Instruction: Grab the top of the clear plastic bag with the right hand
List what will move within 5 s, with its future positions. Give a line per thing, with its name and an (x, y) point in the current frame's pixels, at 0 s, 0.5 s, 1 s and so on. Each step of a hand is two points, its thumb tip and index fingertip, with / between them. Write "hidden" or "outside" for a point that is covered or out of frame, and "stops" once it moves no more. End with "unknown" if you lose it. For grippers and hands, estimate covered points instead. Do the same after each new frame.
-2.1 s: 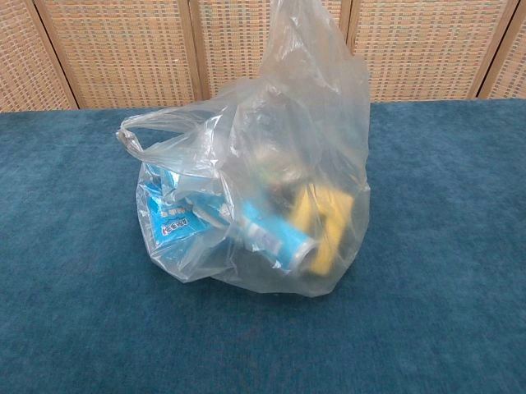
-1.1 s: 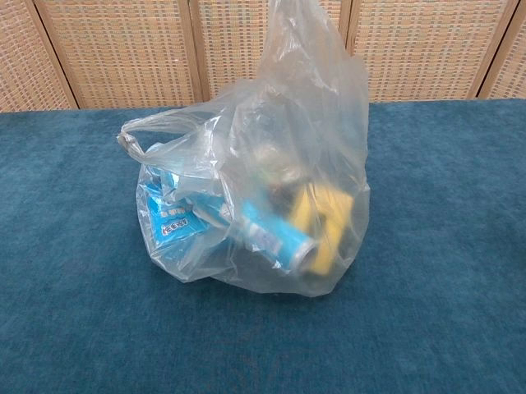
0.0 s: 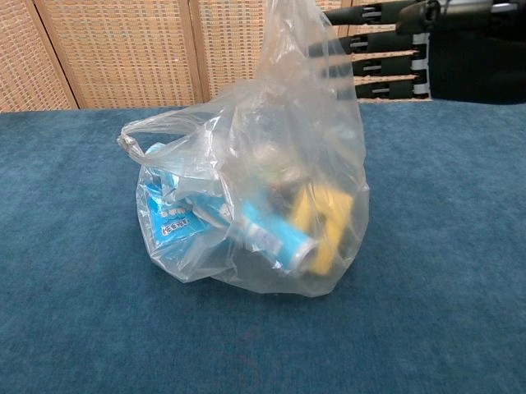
clear plastic bag with groceries: (260, 176) (253, 178) (242, 183) (237, 189) (237, 187) (237, 186) (239, 187) (247, 182) (251, 178) stops
right robot hand: (398, 28)/(316, 17) (327, 0)/(242, 0) (265, 0)/(191, 0) (223, 0)/(154, 15) (210, 0)/(159, 15) (202, 0)/(150, 4) (211, 0)/(147, 10) (262, 0)/(201, 0) (288, 0)/(226, 0) (298, 0)/(235, 0) (304, 0)/(241, 0)
left robot hand: outside outside outside outside outside outside outside outside outside (84, 156)/(108, 56) (138, 166)/(163, 71)

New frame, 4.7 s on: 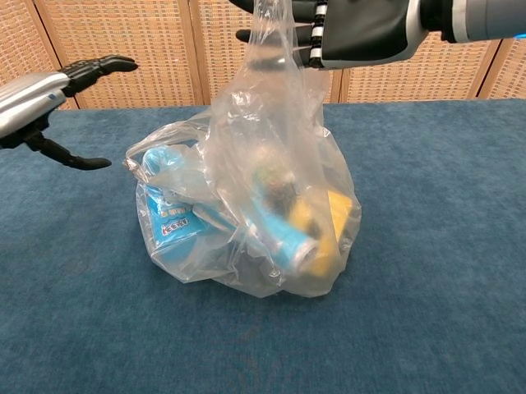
clear plastic bag with groceries: (252, 176) (254, 176) (254, 176) (254, 176) (253, 176) (253, 175) (252, 173) (247, 167) (242, 163) stops
right robot hand: (302, 0)/(239, 0) (305, 0)/(242, 0) (303, 0)/(238, 0) (301, 0)/(236, 0) (301, 0)/(236, 0) (301, 0)/(235, 0) (302, 0)/(237, 0) (300, 0)/(232, 0) (279, 0)/(211, 0) (255, 0)/(189, 0) (236, 0)/(172, 0)
left robot hand: (111, 163)/(137, 67) (156, 167)/(180, 74) (176, 158)/(193, 72) (194, 147)/(204, 69) (204, 134)/(209, 66) (213, 126)/(222, 87) (196, 89)/(203, 68) (165, 30)/(169, 13) outside outside outside

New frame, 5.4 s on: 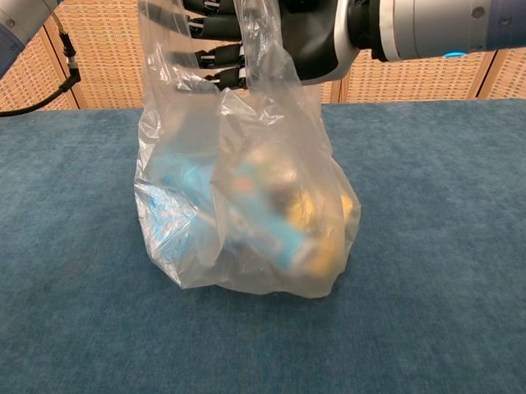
right robot hand: (220, 0)/(156, 0) (224, 0)/(164, 0) (202, 0)/(145, 0) (187, 0)/(129, 0) (180, 0)/(125, 0) (184, 0)/(129, 9) (191, 0)/(135, 18) (199, 0)/(145, 20) (204, 0)/(147, 17) (209, 0)/(153, 17) (214, 0)/(162, 20)

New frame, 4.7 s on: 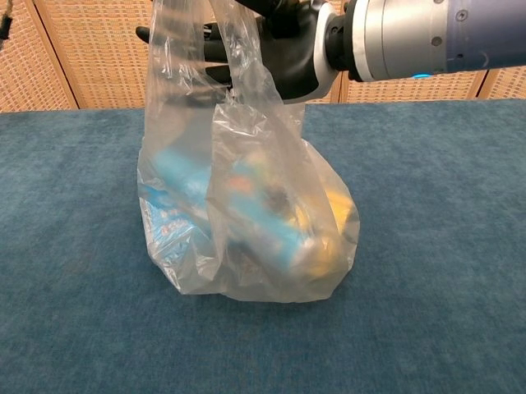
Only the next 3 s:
clear plastic bag with groceries: (238, 167) (239, 167) (238, 162) (236, 155) (231, 138) (237, 119) (213, 103)
right robot hand: (211, 0)/(156, 18) (216, 0)/(165, 21) (204, 0)/(150, 8) (194, 0)/(139, 0) outside outside outside

